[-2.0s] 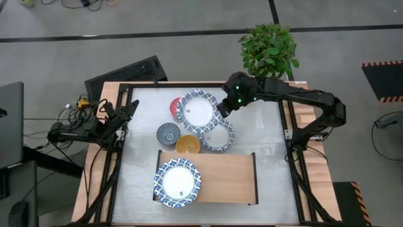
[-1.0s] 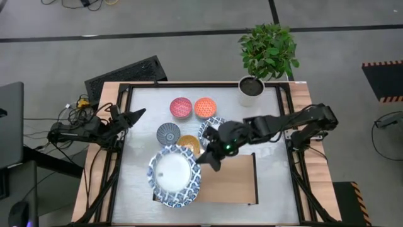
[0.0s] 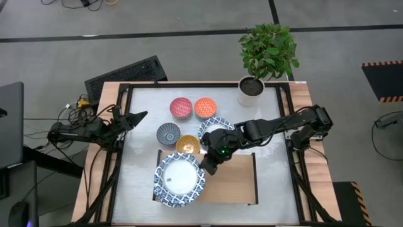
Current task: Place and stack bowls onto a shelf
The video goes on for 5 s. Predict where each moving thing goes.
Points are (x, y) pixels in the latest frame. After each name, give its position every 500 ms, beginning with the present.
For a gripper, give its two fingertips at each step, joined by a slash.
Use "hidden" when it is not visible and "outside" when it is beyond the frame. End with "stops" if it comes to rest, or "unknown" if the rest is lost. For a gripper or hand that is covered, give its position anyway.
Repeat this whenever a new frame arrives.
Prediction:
blue patterned plate: (180, 178) (183, 182) (183, 186) (181, 186) (177, 184) stops
blue patterned plate: (216, 134) (216, 134) (216, 134) (216, 134) (216, 134) (216, 134) (216, 134) (216, 134) (216, 134) (209, 130) (201, 125)
right gripper: (198, 166)/(200, 167) (198, 168)/(201, 168) (194, 167)/(201, 165) (196, 168)/(202, 166) (201, 183)/(204, 182) (210, 157)/(216, 157) (219, 131)/(229, 132) (222, 127)/(233, 128) (226, 129)/(231, 130) (221, 126)/(224, 127) (213, 122)/(215, 123)

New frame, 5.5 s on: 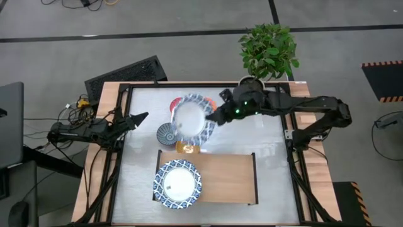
blue patterned plate: (193, 120) (182, 161) (176, 176) (180, 179) (181, 181) (180, 182) stops
right gripper: (205, 117)/(207, 119) (194, 152)/(196, 153) (190, 164)/(191, 165) (191, 166)/(194, 168) (193, 165)/(198, 167) (195, 163)/(201, 163) (194, 173)/(196, 174) (197, 144)/(201, 145) (200, 131)/(203, 134) (202, 123)/(205, 127) (205, 115)/(207, 121)

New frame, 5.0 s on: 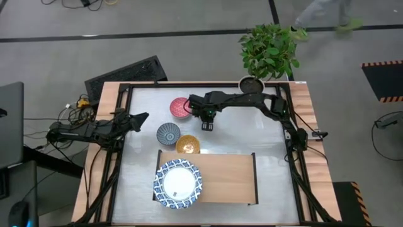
orange patterned bowl: hidden hidden hidden (222, 130) (227, 162) (229, 171) (228, 175) stops
left gripper: (149, 114)/(148, 113) (150, 115)/(149, 113) (150, 115)/(149, 113) (151, 118)/(151, 117) (152, 121)/(152, 119) stops
right gripper: (205, 115)/(207, 121) (205, 115)/(206, 118) (210, 108)/(211, 111) (230, 140)/(231, 142) (236, 174)/(238, 175) (236, 182)/(238, 184) (235, 185)/(236, 187) stops

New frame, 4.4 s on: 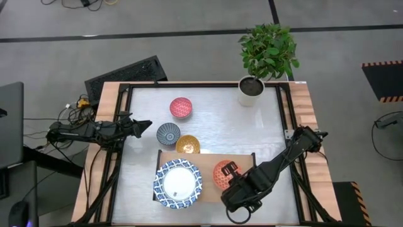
right gripper: (233, 186)/(234, 188) (233, 187)/(235, 189) (232, 185)/(237, 192) (226, 167)/(232, 173) (193, 120)/(203, 127) (176, 125)/(185, 130) (176, 128)/(184, 133) (175, 131)/(184, 136) stops

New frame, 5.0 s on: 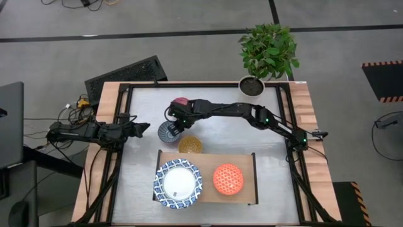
blue-grey striped bowl: (169, 132) (171, 134) (171, 135) (174, 117) (218, 139) (224, 172) (228, 170) (246, 156) (235, 173) (232, 175) (230, 176)
right gripper: (173, 132)/(182, 137) (176, 135)/(181, 138) (177, 137)/(179, 139) (180, 117)/(183, 119) (227, 135)/(230, 137) (233, 167)/(235, 168) (237, 166)/(239, 167) (255, 151)/(258, 153) (242, 166)/(245, 167) (238, 168)/(241, 170) (236, 169)/(239, 170)

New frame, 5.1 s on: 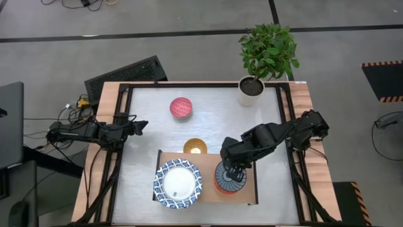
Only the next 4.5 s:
right gripper: (236, 169)/(238, 170) (235, 170)/(239, 170) (234, 171)/(239, 171) (233, 172)/(240, 171) (214, 155)/(220, 155) (194, 138)/(201, 138) (193, 139)/(198, 136) (197, 145)/(199, 138) (198, 144)/(198, 140) (200, 138)/(201, 135)

